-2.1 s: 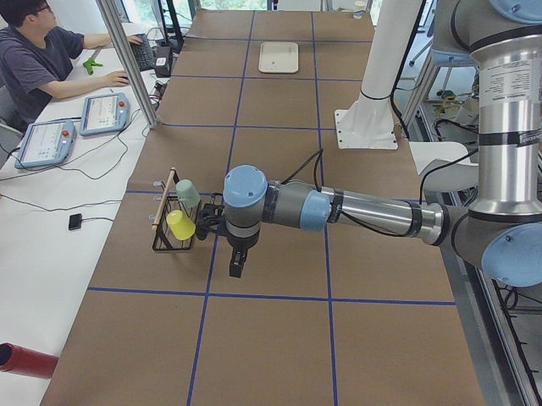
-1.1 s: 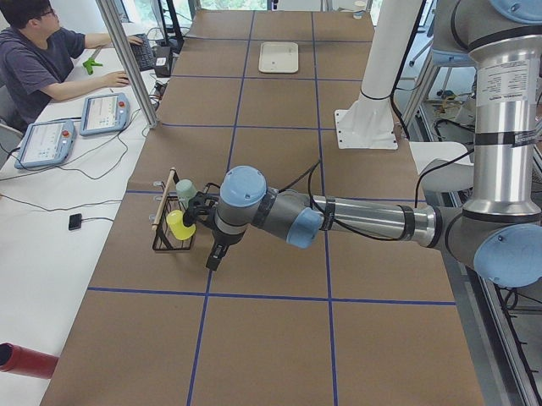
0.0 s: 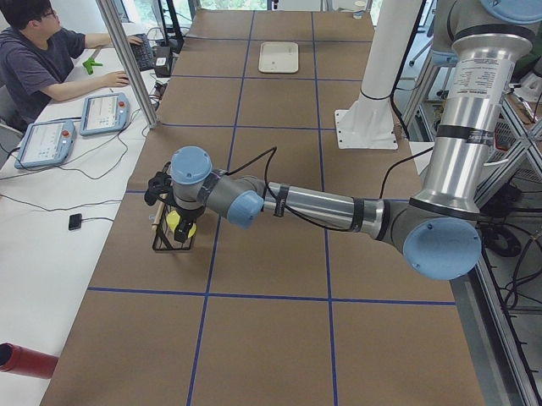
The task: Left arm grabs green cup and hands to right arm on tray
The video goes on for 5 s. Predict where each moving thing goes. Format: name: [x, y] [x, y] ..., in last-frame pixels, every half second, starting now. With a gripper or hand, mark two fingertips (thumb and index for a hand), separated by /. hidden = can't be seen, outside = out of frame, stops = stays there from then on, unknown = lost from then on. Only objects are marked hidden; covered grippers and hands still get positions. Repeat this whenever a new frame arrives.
pale green cup: hidden hidden [188, 193] [188, 193] [188, 193] [188, 193] [187, 192] [186, 190] [186, 187] [193, 168] [200, 150]
robot's left gripper: [184, 235]/[196, 209] [174, 202]/[185, 178] [177, 182]/[187, 161] [183, 189]/[192, 171] [186, 193]/[195, 176] [184, 195]/[193, 178] [183, 196]/[192, 180] [183, 195]/[190, 183] [179, 189]/[186, 178] [187, 172]/[194, 160] [196, 152]/[201, 139]

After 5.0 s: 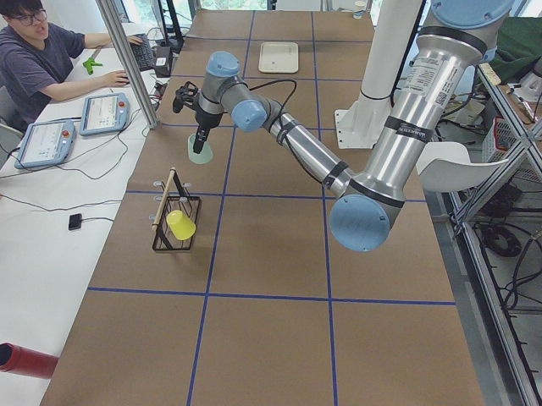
pale green cup: [200, 150] [209, 127] [217, 104] hidden hidden hidden [276, 52] [278, 49] [282, 45] stops
hand on the left: [124, 74]/[130, 78] [96, 63]/[101, 68] [68, 53]/[73, 58] outside outside outside outside outside outside outside [58, 68]/[62, 74]
hand on the right: [136, 43]/[143, 41] [128, 34]/[134, 31] [119, 24]/[125, 20] outside outside outside outside outside outside outside [35, 19]/[31, 14]
robot's left gripper: [196, 152]/[201, 139] [200, 134]/[201, 118] [219, 112]/[216, 95] [234, 94]/[229, 76] [257, 79]/[251, 62] [277, 65]/[271, 49] [279, 59]/[272, 43] [280, 61]/[273, 46] [282, 56]/[275, 41] stops
robot's right gripper: [273, 8]/[271, 2] [261, 4]/[262, 1] [256, 5]/[260, 6] [259, 9]/[261, 14] [263, 8]/[264, 18] [267, 12]/[268, 28] [268, 1]/[271, 24] [266, 4]/[271, 28] [269, 19]/[274, 41] [273, 23]/[278, 44] [274, 25]/[278, 43]

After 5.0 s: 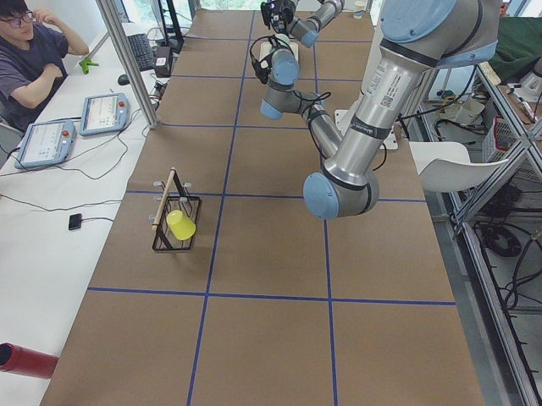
pale green cup: [282, 45] [281, 45] [275, 45] [265, 43] [254, 42] [253, 43] [263, 43] [272, 44] [280, 44] [279, 48] [279, 52]
hand on the left: [58, 68]/[62, 74] [65, 62]/[70, 69] [68, 59]/[74, 66] [70, 56]/[75, 64] stops
hand on the right: [35, 19]/[31, 14] [39, 20]/[36, 15] [42, 21]/[38, 16] [43, 22]/[39, 17] stops
robot's left gripper: [281, 56]/[274, 41] [282, 56]/[274, 39] [278, 64]/[271, 41] [271, 78]/[265, 55] [254, 96]/[250, 72] [231, 131]/[233, 109] [220, 185]/[229, 164] [225, 226]/[238, 203] [222, 250]/[237, 227] [222, 260]/[239, 236] [225, 266]/[242, 241]
robot's right gripper: [274, 25]/[278, 43] [276, 38]/[277, 42] [277, 40]/[277, 41] [261, 37]/[262, 38] [251, 36]/[251, 36] [252, 40]/[252, 40] [265, 42]/[265, 42] [276, 42]/[276, 42] [281, 43]/[281, 43] [279, 49]/[278, 45] [272, 41]/[271, 32]

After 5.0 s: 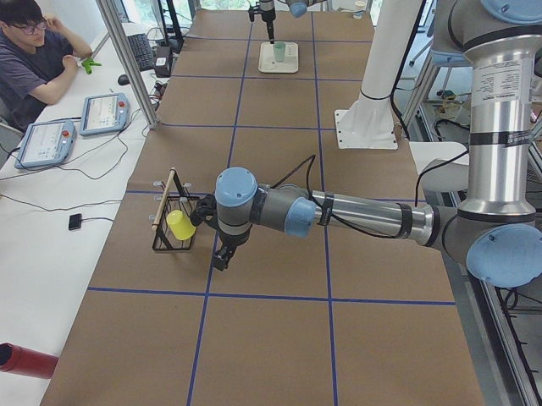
hand on the left: [71, 56]/[76, 61] [71, 56]/[76, 61] [71, 56]/[76, 61] [71, 55]/[77, 59] [66, 49]/[72, 54] [54, 36]/[61, 45] [49, 31]/[57, 37] [46, 28]/[54, 31] [45, 26]/[53, 27] [46, 25]/[54, 27] [47, 26]/[55, 31]
hand on the right: [46, 24]/[42, 18] [46, 24]/[42, 18] [47, 24]/[42, 18] [50, 26]/[46, 20] [53, 31]/[48, 26] [53, 39]/[46, 36] [51, 35]/[45, 30] [50, 32]/[45, 26] [51, 30]/[46, 23] stops
robot's left gripper: [225, 266]/[242, 241] [236, 286]/[247, 255] [258, 302]/[265, 270] [260, 298]/[265, 265] [257, 291]/[262, 259] [258, 287]/[264, 257] [256, 287]/[263, 257] [259, 290]/[265, 260] stops
robot's right gripper: [272, 41]/[271, 32] [265, 17]/[263, 7] [270, 6]/outside [277, 7]/outside stops

